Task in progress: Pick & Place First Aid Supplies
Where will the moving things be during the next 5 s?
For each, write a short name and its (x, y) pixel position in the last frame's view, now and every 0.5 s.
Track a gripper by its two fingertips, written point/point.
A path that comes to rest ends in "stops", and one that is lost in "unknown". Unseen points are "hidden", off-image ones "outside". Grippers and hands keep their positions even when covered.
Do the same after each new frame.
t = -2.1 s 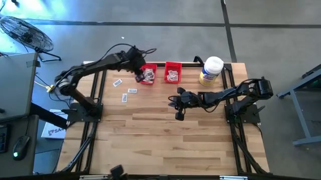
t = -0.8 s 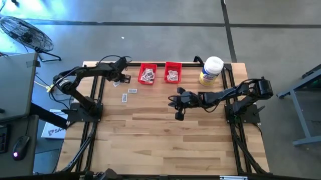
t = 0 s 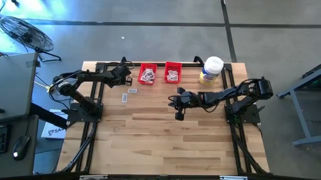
small white packet: hidden hidden hidden (124, 90) hidden hidden (126, 91) (136, 88) hidden hidden hidden
robot's left gripper: (119, 81)/(122, 81) (122, 82)/(122, 82) (127, 83)/(127, 83) (128, 83)/(129, 83) (125, 84)/(129, 85) (124, 86)/(126, 86) (128, 85)/(128, 85) (137, 80)/(137, 80) (151, 98)/(151, 98) (152, 105)/(152, 105) (152, 105)/(152, 105)
robot's right gripper: (168, 105)/(168, 105) (168, 105)/(168, 105) (168, 105)/(168, 105) (168, 105)/(168, 105) (168, 105)/(168, 105) (168, 105)/(168, 105) (168, 105)/(168, 105) (173, 102)/(173, 102) (162, 107)/(162, 104) (152, 111)/(151, 104) (151, 108)/(151, 107)

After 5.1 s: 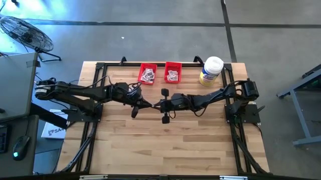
small white packet: hidden (152, 89) hidden hidden hidden (172, 73) stops
robot's left gripper: (152, 105)/(152, 105) (137, 93)/(139, 98) (129, 91)/(131, 95) (128, 91)/(131, 94) (126, 93)/(130, 96) (126, 89)/(130, 91) (128, 89)/(132, 90) (127, 91)/(132, 91) (126, 92)/(128, 92) (126, 92)/(126, 92) (133, 94)/(133, 94)
robot's right gripper: (151, 107)/(151, 107) (156, 95)/(156, 95) (171, 75)/(171, 75) (173, 76)/(173, 76) (170, 74)/(172, 72) (160, 91)/(161, 89) (160, 93)/(161, 90) (159, 92)/(160, 90) (158, 92)/(159, 90) (159, 94)/(160, 92) (159, 95)/(159, 92)

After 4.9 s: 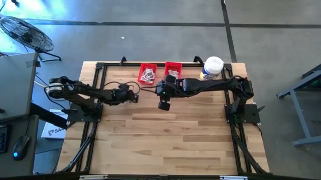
robot's left gripper: (131, 93)/(131, 93) (136, 96)/(137, 96) (140, 100)/(141, 104) (138, 98)/(139, 102) (139, 100)/(139, 102) (140, 101)/(140, 101) (142, 102)/(142, 102) (141, 98)/(141, 101) (141, 99)/(142, 101) (142, 100)/(142, 100) (147, 105)/(147, 105)
robot's right gripper: (159, 94)/(160, 92) (157, 97)/(158, 94) (158, 99)/(159, 96) (157, 99)/(158, 97) (157, 100)/(157, 98) (155, 105)/(155, 102) (152, 112)/(152, 109) stops

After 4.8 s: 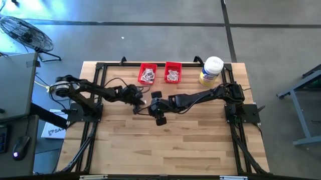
small white packet: (142, 101) hidden hidden hidden hidden hidden hidden hidden hidden hidden (174, 75)
robot's left gripper: (145, 103)/(145, 103) (150, 109)/(150, 109) (151, 109)/(151, 109) (151, 107)/(151, 109) (135, 95)/(136, 99) (126, 91)/(129, 94) (121, 94)/(124, 96) (121, 93)/(125, 95) (122, 92)/(127, 93) (125, 94)/(126, 94) (125, 93)/(125, 93)
robot's right gripper: (151, 112)/(150, 107) (150, 112)/(149, 107) (150, 110)/(150, 108) (152, 109)/(152, 109) (166, 84)/(166, 84) (173, 76)/(173, 76) (173, 74)/(175, 72) (164, 79)/(165, 77) (162, 85)/(163, 82) stops

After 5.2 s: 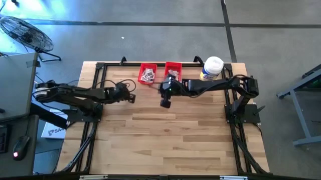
robot's left gripper: (130, 92)/(130, 92) (145, 97)/(145, 97) (149, 98)/(149, 98) (150, 98)/(150, 98) (147, 94)/(148, 96) (134, 86)/(137, 88) (134, 87)/(137, 90) (131, 88)/(133, 90) (129, 85)/(131, 89) (129, 84)/(131, 88) (128, 83)/(129, 87)
robot's right gripper: (159, 92)/(160, 89) (145, 107)/(145, 104) (144, 106)/(143, 103) (144, 102)/(144, 101) (145, 100)/(145, 99) (165, 73)/(165, 73) (170, 73)/(171, 73) (172, 72)/(173, 72) (189, 84)/(189, 84) (202, 93)/(202, 93) (203, 99)/(203, 99)

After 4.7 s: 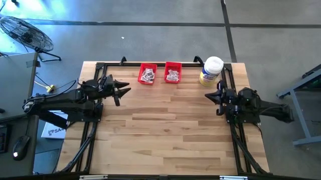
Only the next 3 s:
robot's left gripper: (129, 83)/(130, 88) (129, 83)/(130, 87) (129, 93)/(129, 94) (127, 97)/(127, 97) stops
robot's right gripper: (204, 95)/(204, 95) (202, 101)/(202, 101) stops

